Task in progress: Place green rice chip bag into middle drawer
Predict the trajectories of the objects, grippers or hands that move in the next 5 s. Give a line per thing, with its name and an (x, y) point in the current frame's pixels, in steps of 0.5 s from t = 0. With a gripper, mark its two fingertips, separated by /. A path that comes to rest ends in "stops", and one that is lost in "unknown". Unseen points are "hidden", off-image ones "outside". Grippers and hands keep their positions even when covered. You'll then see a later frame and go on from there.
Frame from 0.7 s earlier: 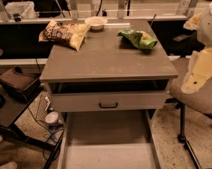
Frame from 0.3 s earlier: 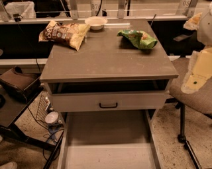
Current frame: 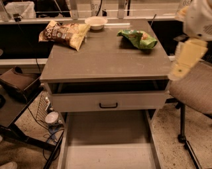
green rice chip bag: (138, 39) (138, 39) (138, 39) (138, 39) (138, 39) (138, 39) (137, 38) (135, 37) (135, 36) (137, 33) (148, 32)
robot gripper: (173, 78)/(176, 17) (153, 59)/(163, 14) (144, 51)/(156, 14) (142, 49)/(153, 16) (139, 47)/(150, 18) (137, 46)/(147, 21) (136, 46)/(143, 28) (137, 45)/(140, 35) (137, 43)/(139, 37) (139, 39)/(141, 34) (150, 38)/(152, 33)

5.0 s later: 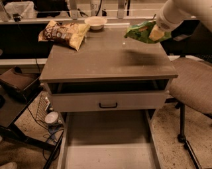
green rice chip bag: (148, 32) (180, 38) (196, 47) (204, 56) (211, 65) (193, 98) (173, 130) (171, 130) (158, 134) (139, 141) (126, 146)
robot gripper: (150, 38)/(152, 33) (185, 46)/(187, 40) outside outside outside outside (178, 137)/(184, 128) (175, 137)/(182, 128) (161, 141)/(167, 133) (143, 147)/(147, 140) (129, 152)/(133, 146)

